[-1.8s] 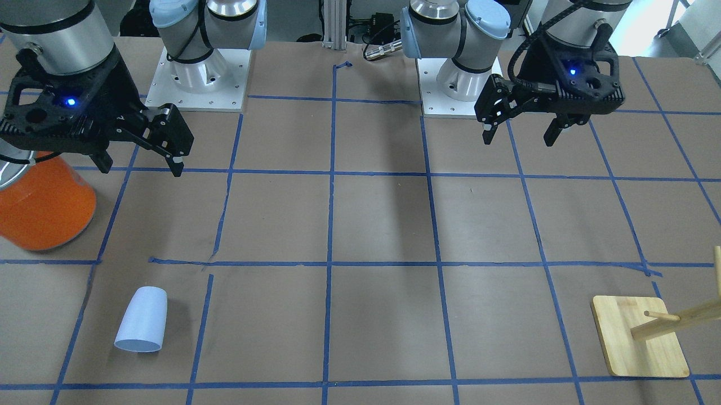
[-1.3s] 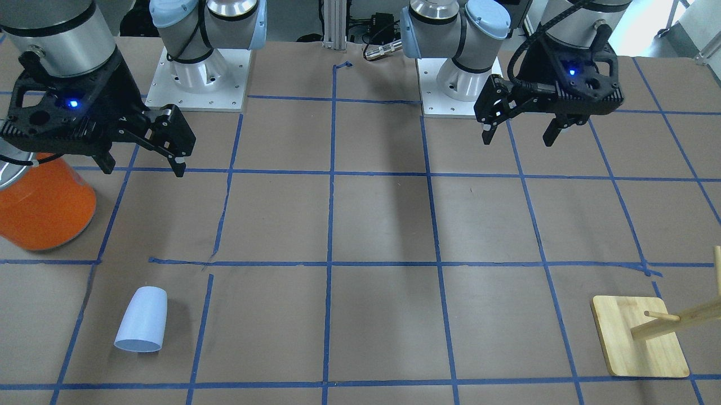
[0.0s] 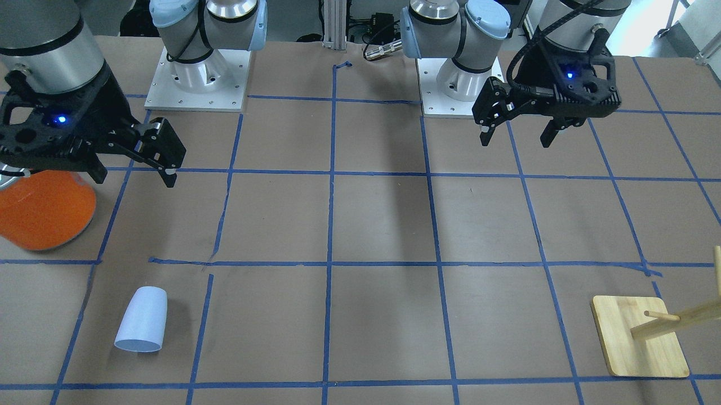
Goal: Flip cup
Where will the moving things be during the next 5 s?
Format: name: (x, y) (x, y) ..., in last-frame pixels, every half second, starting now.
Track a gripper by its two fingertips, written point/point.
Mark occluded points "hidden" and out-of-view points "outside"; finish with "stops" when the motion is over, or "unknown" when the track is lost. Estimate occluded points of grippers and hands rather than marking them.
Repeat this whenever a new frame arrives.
light blue cup: (142, 321) (142, 321) (142, 321) (142, 321) (141, 321) (142, 324) (189, 324) (281, 300) (331, 282) (346, 277) (349, 278)
robot's right gripper: (170, 182)/(105, 178) (148, 248)/(89, 244) (170, 303)/(120, 302) (162, 322)/(115, 321) (164, 326)/(120, 324) (163, 327)/(123, 328) (210, 314)/(169, 334) (301, 284)/(283, 318) (343, 263)/(347, 295) (350, 264)/(357, 294) (350, 258)/(359, 293)

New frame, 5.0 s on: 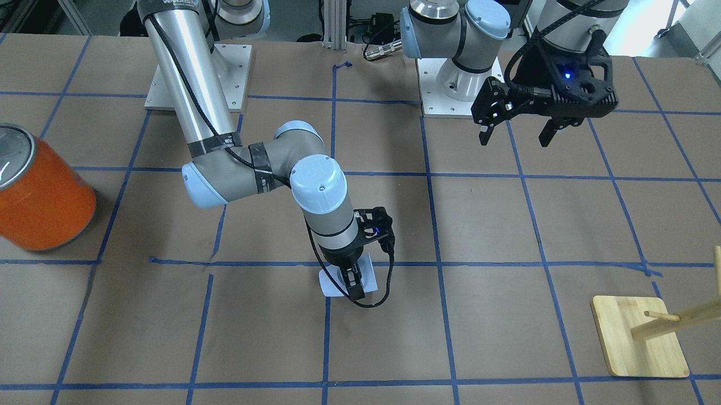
robot's left gripper: (537, 147)/(483, 145) (537, 146)/(483, 145) (525, 152)/(473, 149) (493, 176)/(446, 169) (463, 215)/(421, 207) (421, 236)/(386, 226) (399, 241)/(369, 232) (388, 255)/(361, 246) (383, 267)/(358, 261) (378, 269)/(355, 269) (370, 267)/(347, 269)
robot's right gripper: (350, 258)/(359, 293) (347, 249)/(354, 286) (311, 222)/(301, 262) (252, 189)/(213, 226) (224, 157)/(165, 175) (226, 137)/(165, 139) (228, 136)/(169, 134) (201, 143)/(141, 138) (179, 147)/(119, 139) (170, 149)/(110, 140) (169, 149)/(109, 140)

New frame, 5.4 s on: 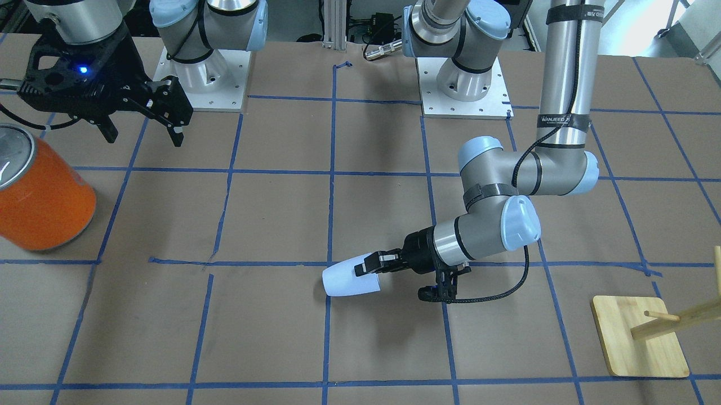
light blue cup: (351, 276) (351, 278) (357, 280) (367, 281) (377, 282) (382, 282) (382, 282) (382, 282) (380, 282) (377, 281) (390, 281)
robot's left gripper: (362, 272)/(349, 272) (350, 272)/(347, 273) (346, 272)/(344, 272) (361, 277)/(354, 277) (419, 287)/(389, 288) (415, 282)/(385, 282) (399, 275)/(372, 274) (395, 276)/(367, 275) (391, 277)/(366, 276) (380, 278)/(368, 277) (375, 277)/(372, 277)
robot's right gripper: (177, 143)/(116, 139) (180, 142)/(120, 140) (182, 143)/(122, 141) (201, 140)/(141, 142) stops

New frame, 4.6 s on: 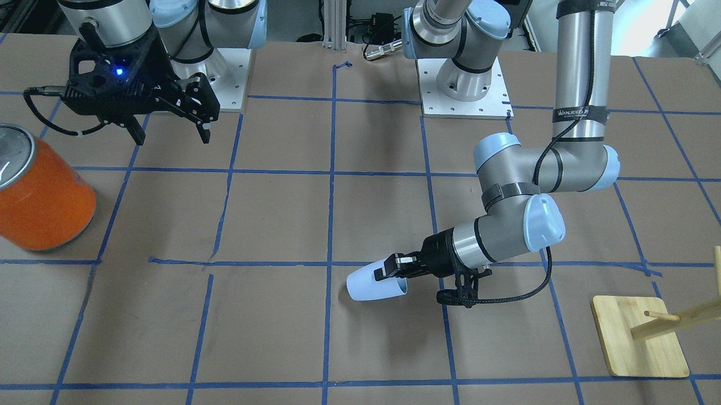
light blue cup: (376, 281) (393, 281) (411, 281) (457, 288) (492, 302) (516, 318) stops
robot's left gripper: (377, 278)/(369, 277) (376, 276)/(373, 276) (396, 276)/(393, 276) (462, 288)/(459, 289) (497, 302)/(493, 302) (501, 317)/(496, 316) (502, 316)/(487, 314) (520, 293)/(484, 290) (520, 201)/(476, 197) (530, 153)/(484, 149) (534, 155)/(484, 150)

